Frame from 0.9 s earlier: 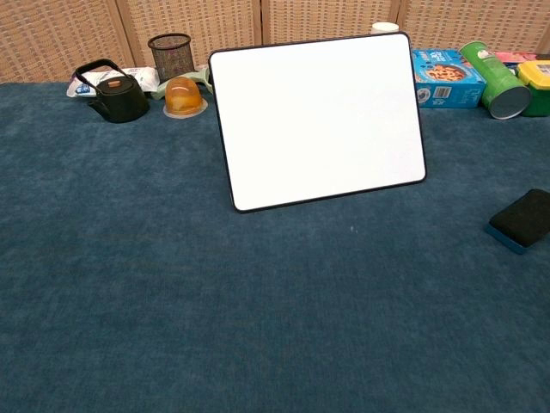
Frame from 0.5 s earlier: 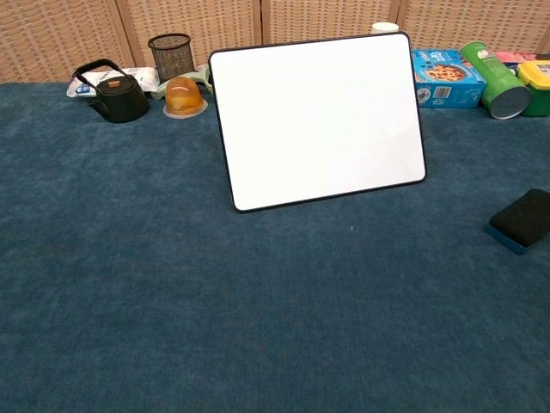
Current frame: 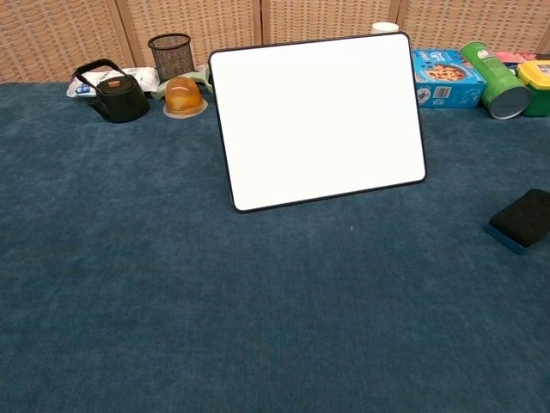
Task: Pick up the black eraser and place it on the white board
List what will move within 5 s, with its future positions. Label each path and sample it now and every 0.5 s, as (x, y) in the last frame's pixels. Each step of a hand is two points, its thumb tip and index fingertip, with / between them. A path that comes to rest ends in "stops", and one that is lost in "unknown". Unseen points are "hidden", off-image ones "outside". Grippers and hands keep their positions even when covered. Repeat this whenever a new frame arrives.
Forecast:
black eraser with blue base: (527, 220) (527, 220) (527, 220) (525, 216) (495, 161) (411, 108) (362, 90) (349, 99) (354, 110) (363, 128) (366, 145)
silver five-fingered robot hand: outside (548, 229)/(511, 182) (547, 244)/(498, 196) (529, 238)/(503, 202) (493, 187)/(479, 147) (406, 136)/(393, 92) (357, 116)/(345, 75) (343, 123)/(333, 86) (340, 125)/(321, 58) (338, 120)/(309, 21) (363, 107)/(345, 9)

